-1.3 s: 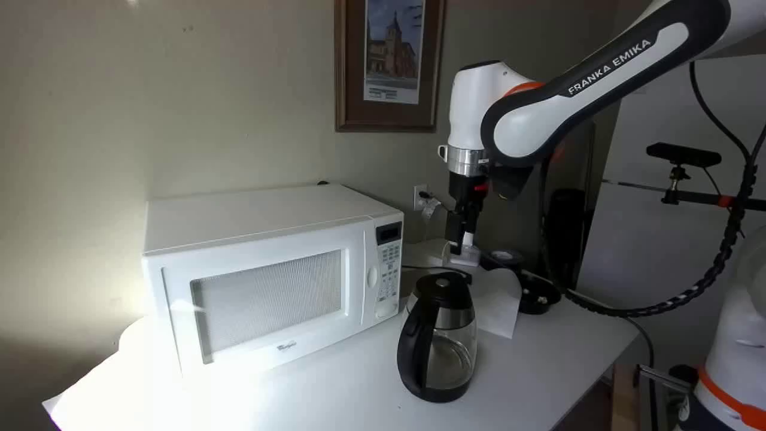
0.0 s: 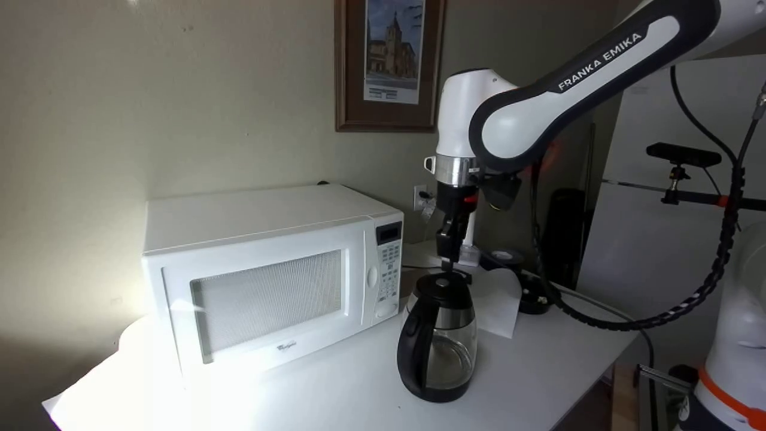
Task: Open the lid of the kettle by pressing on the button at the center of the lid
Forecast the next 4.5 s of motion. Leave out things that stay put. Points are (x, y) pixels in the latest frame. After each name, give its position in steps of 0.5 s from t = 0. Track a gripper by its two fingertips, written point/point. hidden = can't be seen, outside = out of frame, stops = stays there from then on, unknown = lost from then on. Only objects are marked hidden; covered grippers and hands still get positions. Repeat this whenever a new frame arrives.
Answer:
gripper: (453, 261)/(447, 271) (443, 273)/(443, 273) (440, 276)/(440, 276) (440, 281)/(440, 281) (445, 284)/(445, 284) (446, 284)/(446, 285) (446, 284)/(446, 284) (454, 267)/(454, 267) (467, 240)/(461, 248) (475, 220)/(465, 233)

